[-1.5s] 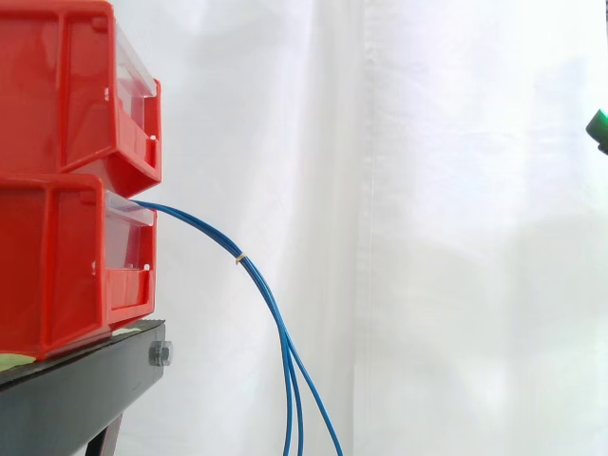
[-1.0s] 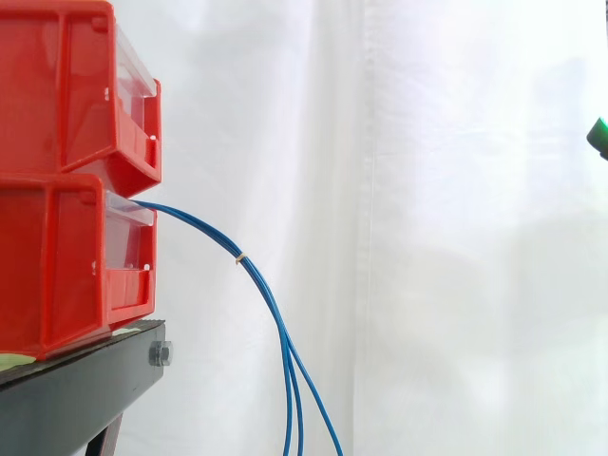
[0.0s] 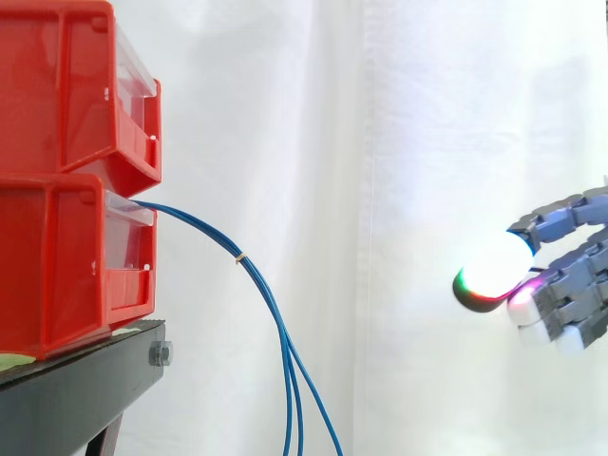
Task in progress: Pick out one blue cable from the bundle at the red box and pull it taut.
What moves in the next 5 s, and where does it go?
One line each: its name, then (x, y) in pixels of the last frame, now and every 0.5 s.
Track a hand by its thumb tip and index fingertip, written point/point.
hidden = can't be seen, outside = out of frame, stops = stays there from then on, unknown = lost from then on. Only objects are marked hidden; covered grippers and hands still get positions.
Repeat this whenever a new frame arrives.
blue cable with tape marker: (270, 295) (270, 295) (270, 295) (269, 296) (267, 296) (267, 296) (274, 293) (281, 289) (286, 285) stops
blue cable: (266, 295) (266, 295) (266, 295) (265, 295) (264, 295) (264, 295) (263, 295) (264, 293) (268, 290) (274, 285) (279, 279)
blue cable: (264, 294) (264, 294) (264, 294) (263, 294) (262, 294) (261, 294) (260, 294) (261, 292) (265, 289) (271, 284) (276, 279)
five-fingered robot hand: (606, 157)/(467, 282) (507, 201)/(388, 343) (405, 246)/(309, 403) (347, 257)/(246, 409) (299, 260)/(187, 402) (276, 241)/(160, 380) (278, 232)/(169, 355) (280, 214)/(179, 323) (282, 201)/(188, 297) (284, 203)/(196, 290) (286, 206)/(204, 283)

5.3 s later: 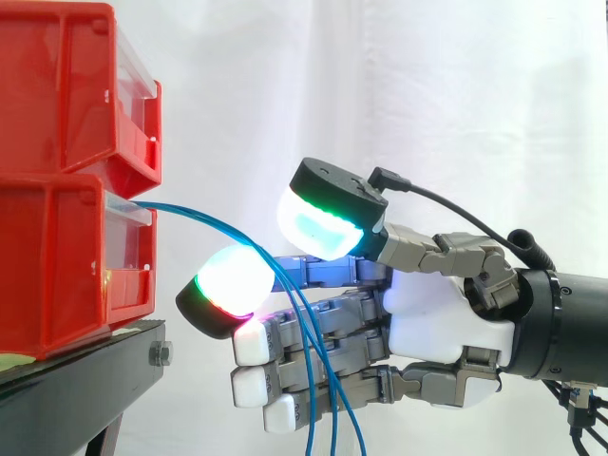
blue cable with tape marker: (286, 280) (298, 270) (311, 260) (303, 273) (302, 277) (317, 272) (322, 268) (315, 270) (309, 272) (304, 270) (310, 263)
blue cable: (282, 276) (293, 271) (303, 266) (305, 266) (305, 269) (327, 289) (340, 272) (328, 267) (299, 272) (279, 281) (267, 288)
blue cable: (279, 276) (290, 271) (300, 265) (303, 266) (302, 268) (275, 276) (274, 277) (275, 276) (275, 276) (265, 281) (257, 283)
five-fingered robot hand: (287, 208)/(209, 279) (282, 197)/(215, 264) (277, 186)/(220, 249) (274, 211)/(226, 257) (278, 221)/(223, 269) (297, 241)/(241, 249) (304, 203)/(235, 253) (287, 196)/(226, 254) (301, 242)/(224, 252) (309, 217)/(217, 253) (289, 195)/(222, 238)

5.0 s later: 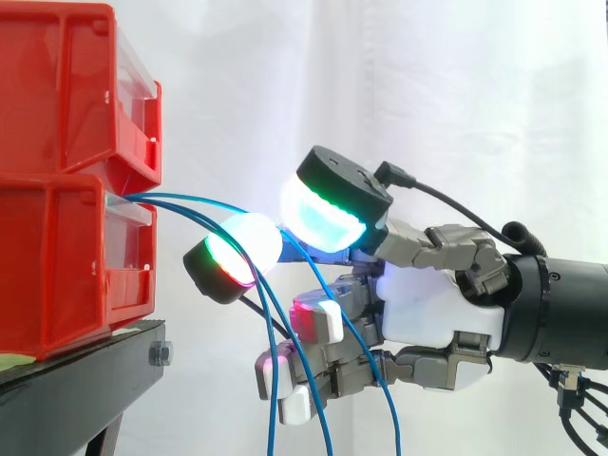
blue cable with tape marker: (310, 263) (309, 267) (311, 266) (314, 265) (319, 268) (327, 272) (334, 276) (337, 265) (340, 254) stops
five-fingered robot hand: (289, 195)/(222, 238) (284, 165)/(210, 253) (281, 172)/(208, 253) (278, 180)/(205, 253) (282, 192)/(216, 264) (290, 209)/(235, 282) (297, 225)/(254, 300) (296, 212)/(253, 278) (295, 199)/(253, 256) (294, 200)/(253, 251) (294, 204)/(253, 250)

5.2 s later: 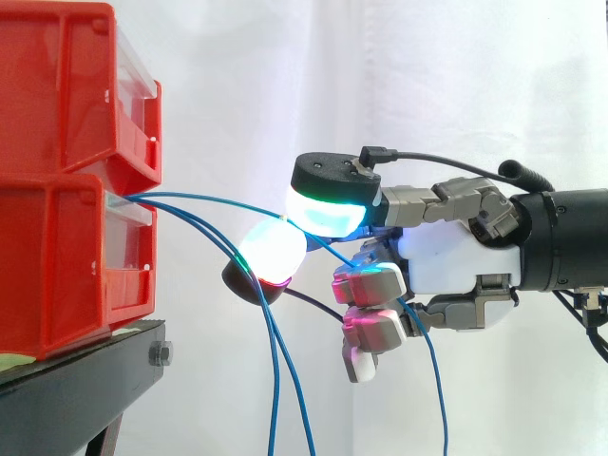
blue cable with tape marker: (338, 255) (344, 267) (348, 271) (351, 269) (351, 264) (353, 279) (357, 277) (357, 278) (355, 292) (343, 326) (359, 300)
blue cable: (260, 290) (260, 290) (259, 289) (258, 288) (259, 288) (260, 282) (260, 282) (260, 282) (261, 282) (266, 280) (279, 266)
blue cable: (256, 286) (255, 287) (254, 288) (253, 288) (254, 288) (254, 285) (254, 285) (254, 285) (255, 285) (261, 281) (274, 267)
five-fingered robot hand: (294, 205)/(253, 250) (305, 220)/(266, 261) (314, 224)/(279, 266) (322, 222)/(289, 265) (322, 216)/(288, 259) (332, 240)/(298, 284) (332, 237)/(298, 281) (332, 238)/(298, 282) (339, 258)/(306, 303) (374, 317)/(344, 364) (432, 300)/(403, 348)

